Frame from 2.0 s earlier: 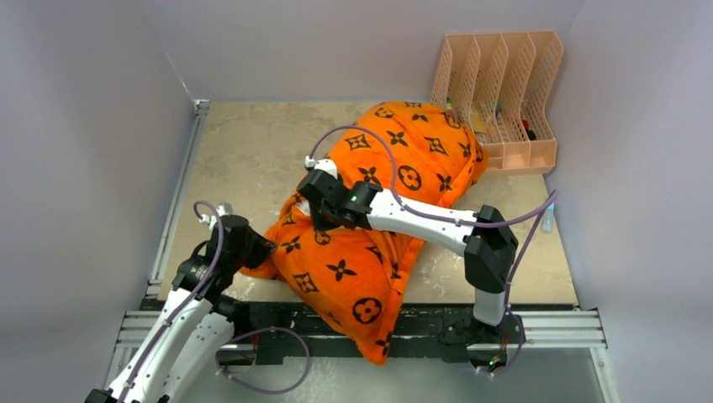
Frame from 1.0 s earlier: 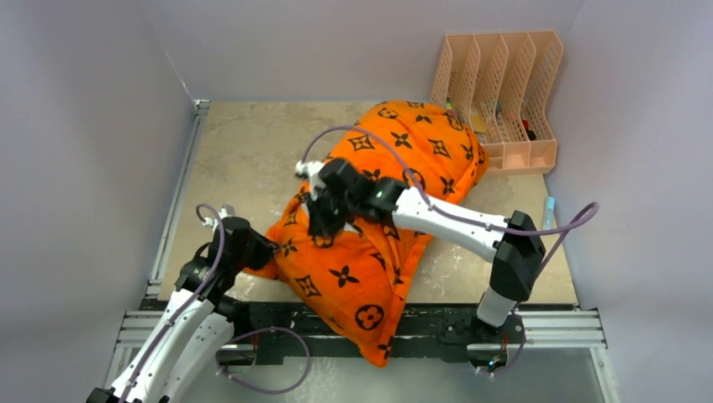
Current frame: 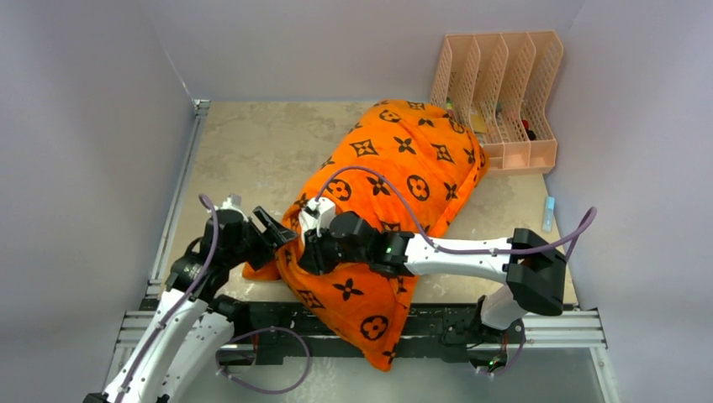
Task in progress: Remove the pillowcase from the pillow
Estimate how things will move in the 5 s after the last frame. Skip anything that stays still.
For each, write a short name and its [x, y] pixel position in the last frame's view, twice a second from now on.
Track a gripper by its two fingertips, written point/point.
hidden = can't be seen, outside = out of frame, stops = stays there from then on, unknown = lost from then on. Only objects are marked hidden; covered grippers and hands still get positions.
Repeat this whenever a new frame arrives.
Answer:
robot's left gripper: [279, 249]/[296, 233] [277, 251]/[293, 237] [288, 251]/[295, 246] [286, 253]/[287, 252] [285, 253]/[286, 252] [285, 253]/[286, 253] [285, 256]/[286, 255] [284, 257]/[289, 253] [294, 238]/[308, 223] [306, 239]/[307, 238] [295, 248]/[296, 247]
robot's right gripper: [296, 268]/[300, 266] [292, 272]/[297, 267] [288, 286]/[293, 278] [307, 249]/[326, 233] [294, 252]/[326, 241] [316, 217]/[348, 228] [319, 230]/[349, 239] [343, 234]/[346, 235] [336, 214]/[336, 214] [331, 207]/[331, 207] [329, 186]/[329, 186]

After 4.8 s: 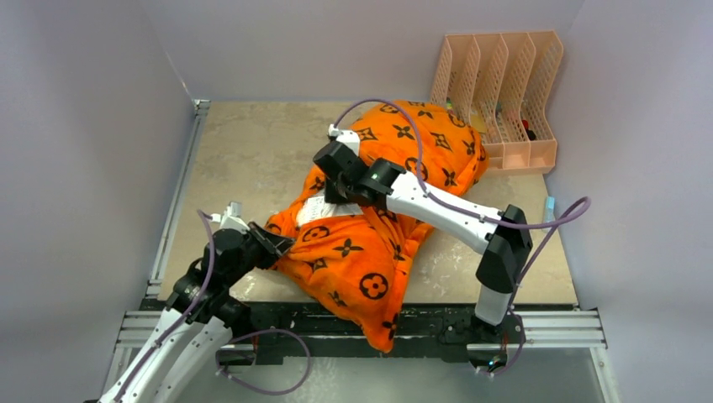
robot's left gripper: [296, 245]/[297, 244] [294, 246]/[295, 245] [297, 242]/[298, 241] [299, 251]/[300, 250] [296, 252]/[297, 251] [288, 253]/[289, 252] [288, 254]/[289, 253] [283, 255]/[285, 253] [261, 245]/[282, 227] [272, 250]/[286, 230] [263, 262]/[274, 237]
robot's right gripper: [331, 190]/[331, 190] [333, 177]/[333, 177] [345, 160]/[345, 160] [334, 212]/[356, 206] [291, 237]/[320, 222] [296, 229]/[320, 206] [292, 233]/[309, 210] [307, 242]/[324, 215] [337, 220]/[337, 220] [337, 223]/[337, 223] [342, 216]/[342, 216]

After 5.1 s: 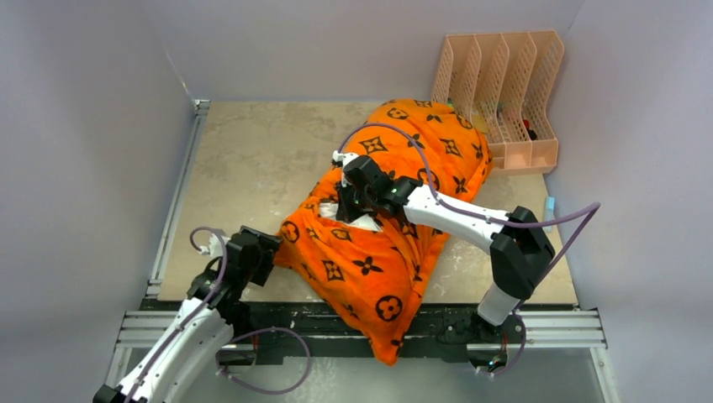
robot's left gripper: [271, 263]/[280, 238] [296, 234]/[297, 233] [305, 234]/[305, 233] [306, 233]/[307, 232] [301, 244]/[306, 237] [280, 236]/[288, 221] [299, 236]/[302, 233] [295, 241]/[296, 241] [310, 249]/[311, 248] [303, 257]/[304, 256] [301, 259]/[302, 258]
robot's right gripper: [341, 216]/[341, 216] [337, 216]/[340, 214] [324, 235]/[330, 225] [342, 229]/[346, 202] [325, 253]/[331, 222] [330, 224]/[330, 224] [330, 218]/[330, 218] [344, 196]/[344, 196] [352, 210]/[352, 210] [357, 281]/[363, 264] [329, 199]/[337, 193]

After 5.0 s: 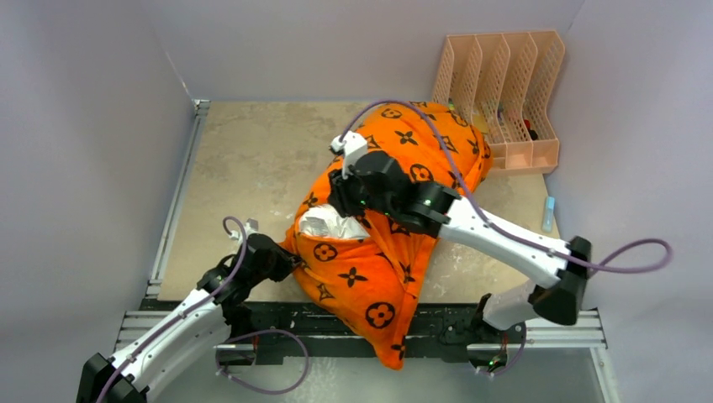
orange patterned pillowcase: [385, 218] [385, 218] [385, 218] [385, 218] [385, 218] [381, 217] [386, 198] [381, 173] [375, 188] [373, 196] [373, 196]
white pillow: [385, 213] [385, 213] [385, 213] [385, 213] [385, 213] [382, 212] [386, 193] [383, 167] [377, 182] [375, 190] [374, 190]
robot's left gripper: [301, 259]/[302, 258] [301, 260]/[302, 259] [301, 260]/[301, 260] [300, 261]/[301, 260] [299, 261]/[300, 260] [298, 262]/[298, 261] [305, 233]/[306, 233] [300, 252]/[301, 251] [257, 209]/[265, 195] [280, 228]/[293, 217] [298, 209]/[314, 203]
robot's right gripper: [328, 199]/[336, 194] [315, 246]/[325, 229] [313, 241]/[327, 219] [302, 227]/[313, 212] [319, 236]/[342, 212] [331, 231]/[331, 231] [335, 168]/[335, 168] [354, 141]/[354, 141] [324, 175]/[324, 175] [343, 173]/[367, 161] [355, 221]/[373, 211]

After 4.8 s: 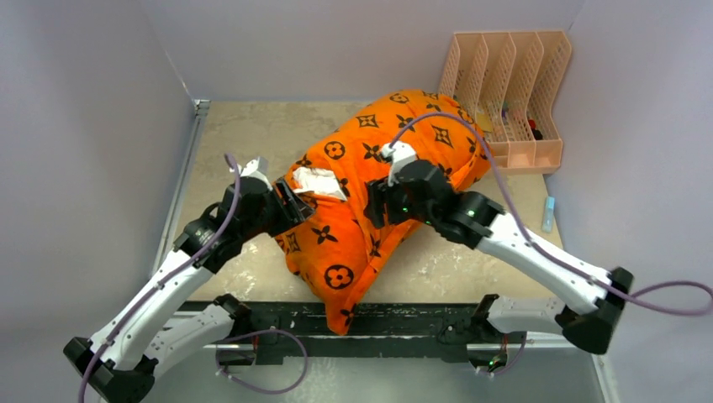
robot's left gripper: [299, 217]/[314, 209] [293, 208]/[310, 203] [299, 200]/[317, 199] [335, 187]/[353, 191] [319, 193]/[334, 183] [328, 200]/[340, 188] [336, 208]/[346, 195] [339, 208]/[341, 207] [327, 225]/[328, 224] [306, 270]/[307, 269] [306, 249]/[325, 232]
robot's right gripper: [364, 211]/[385, 201] [348, 217]/[366, 207] [373, 199]/[373, 199] [381, 197]/[381, 197] [380, 196]/[380, 196] [380, 196]/[380, 196] [380, 195]/[380, 195] [381, 194]/[381, 194] [384, 184]/[384, 184] [400, 187]/[400, 187] [394, 198]/[394, 198]

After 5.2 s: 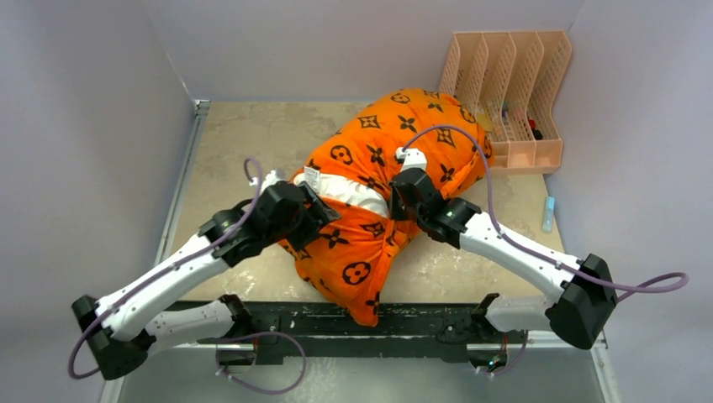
orange patterned pillowcase: [380, 197] [378, 197] [374, 198] [373, 200] [375, 201] [375, 199] [376, 194] [375, 185] [371, 170] [366, 159] [365, 166]
white pillow: [380, 191] [378, 191] [374, 192] [373, 194] [375, 196] [375, 193] [376, 188] [376, 180] [372, 166] [369, 156] [369, 159]
robot's left gripper: [320, 232]/[339, 215] [325, 245]/[326, 244] [316, 264]/[317, 264] [327, 265]/[327, 264] [334, 271]/[335, 270] [332, 269]/[332, 268] [335, 258]/[336, 257] [324, 249]/[338, 234] [320, 263]/[342, 255] [299, 253]/[321, 244] [325, 267]/[326, 267]
robot's right gripper: [389, 203]/[389, 203] [391, 199]/[391, 199] [380, 200]/[383, 200] [318, 213]/[339, 205] [330, 220]/[361, 228] [345, 217]/[345, 217] [338, 193]/[338, 193] [339, 167]/[339, 167] [333, 148]/[333, 148] [334, 141]/[334, 141] [329, 134]/[329, 134]

